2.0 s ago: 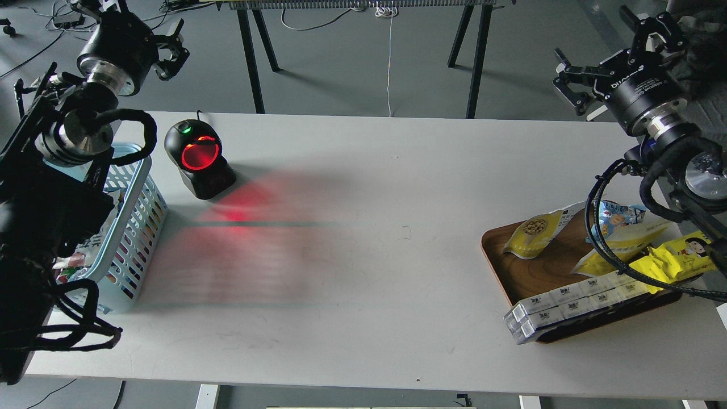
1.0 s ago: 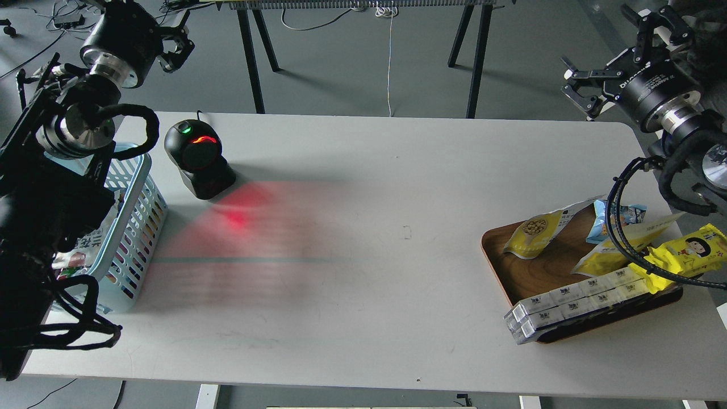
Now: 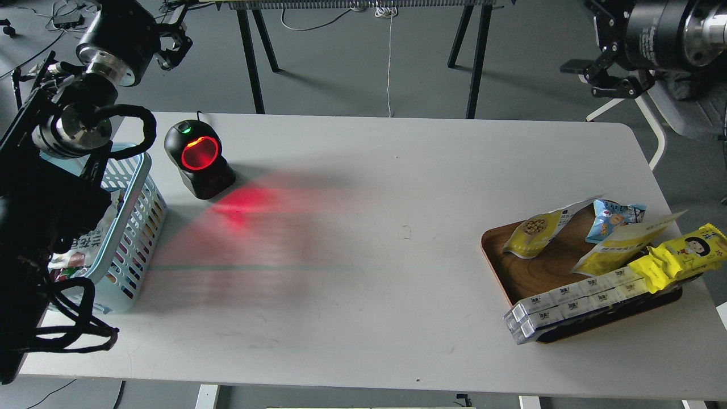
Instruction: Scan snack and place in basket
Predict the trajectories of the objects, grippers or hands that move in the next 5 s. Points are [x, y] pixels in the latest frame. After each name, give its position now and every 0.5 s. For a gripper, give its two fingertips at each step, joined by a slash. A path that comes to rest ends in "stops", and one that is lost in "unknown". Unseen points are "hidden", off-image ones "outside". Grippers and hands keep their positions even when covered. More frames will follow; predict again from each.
yellow and white snack pouch: [545, 228] [545, 228] [545, 228] [545, 228] [545, 229] [545, 230] [540, 203] [454, 148] [357, 201] [341, 211] [351, 222]
robot's right gripper: outside/[562, 63] [524, 65]/[566, 112] [555, 110]/[588, 158] [549, 161]/[577, 207] [543, 199]/[554, 218] [556, 210]/[556, 210] [550, 160]/[550, 160] [439, 105]/[439, 105] [360, 173]/[360, 173] [346, 187]/[347, 189] [340, 155]/[361, 196]

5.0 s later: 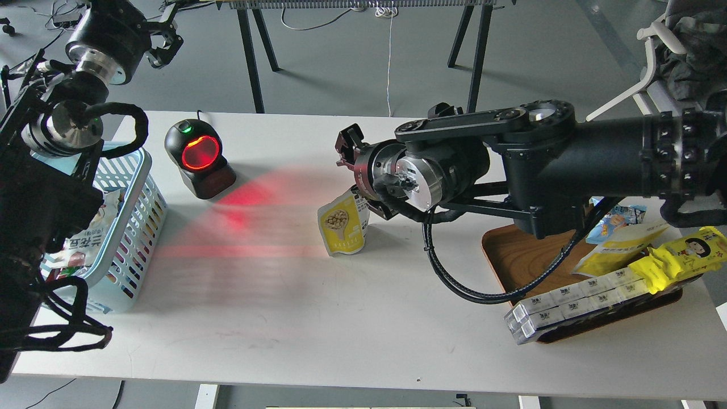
yellow and white snack pouch: [351, 223] [353, 223] [353, 223] [353, 223] [353, 223] [353, 223] [353, 223] [354, 218] [359, 204] [367, 78] [316, 89]
robot's left gripper: outside/[184, 15] outside/[159, 16] outside outside/[155, 15] [335, 163]/[295, 128] [368, 204]/[332, 166] [360, 205]/[339, 183] [349, 202]/[349, 202] [349, 188]/[349, 187] [349, 53]/[349, 53] [294, 60]/[294, 60]
robot's right gripper: [340, 154]/[362, 195] [351, 76]/[365, 129] outside/[472, 42] outside/[577, 47] [618, 32]/[573, 77] [595, 57]/[553, 100] [587, 61]/[546, 104] [587, 61]/[546, 103] [587, 58]/[546, 101] [590, 54]/[548, 98] [600, 55]/[558, 98]

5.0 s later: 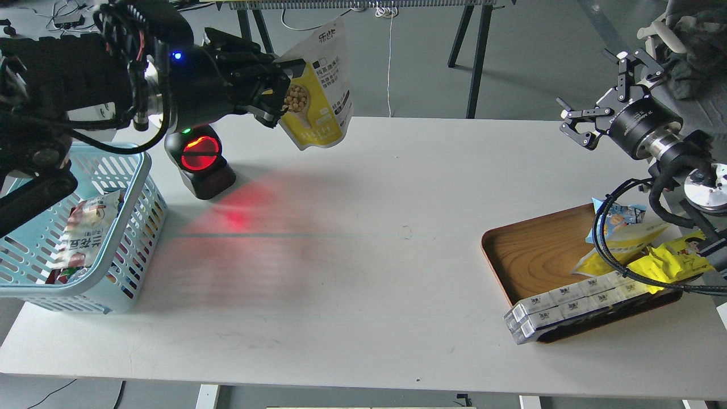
yellow and white snack pouch: [314, 90] [305, 140] [298, 152] [291, 161] [286, 172] [283, 162] [278, 154] [263, 159] [248, 173] [240, 174] [192, 142]
robot's left gripper: [294, 63]/[294, 63] [289, 117]/[288, 117] [284, 139]/[283, 139] [276, 138]/[276, 137] [270, 156]/[270, 155] [269, 133]/[269, 133] [264, 133]/[263, 133] [245, 146]/[245, 146] [231, 155]/[231, 155] [226, 154]/[225, 153] [155, 96]/[155, 95]

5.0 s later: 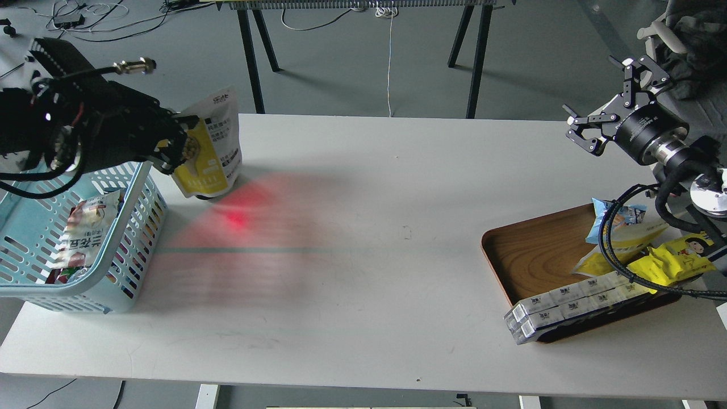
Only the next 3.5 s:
yellow and white snack pouch: [206, 147] [44, 95] [34, 178] [56, 200] [78, 223] [86, 231] stops
robot's left gripper: [168, 105]/[167, 104] [0, 73]/outside outside [24, 217]/[22, 216] [41, 224]/outside outside outside outside/[192, 19]
robot's right gripper: [606, 62]/[564, 105] [602, 63]/[560, 106] [599, 65]/[558, 107] [599, 66]/[559, 108] [598, 65]/[557, 107] [596, 48]/[554, 91] [602, 12]/[553, 57] [620, 21]/[568, 65]

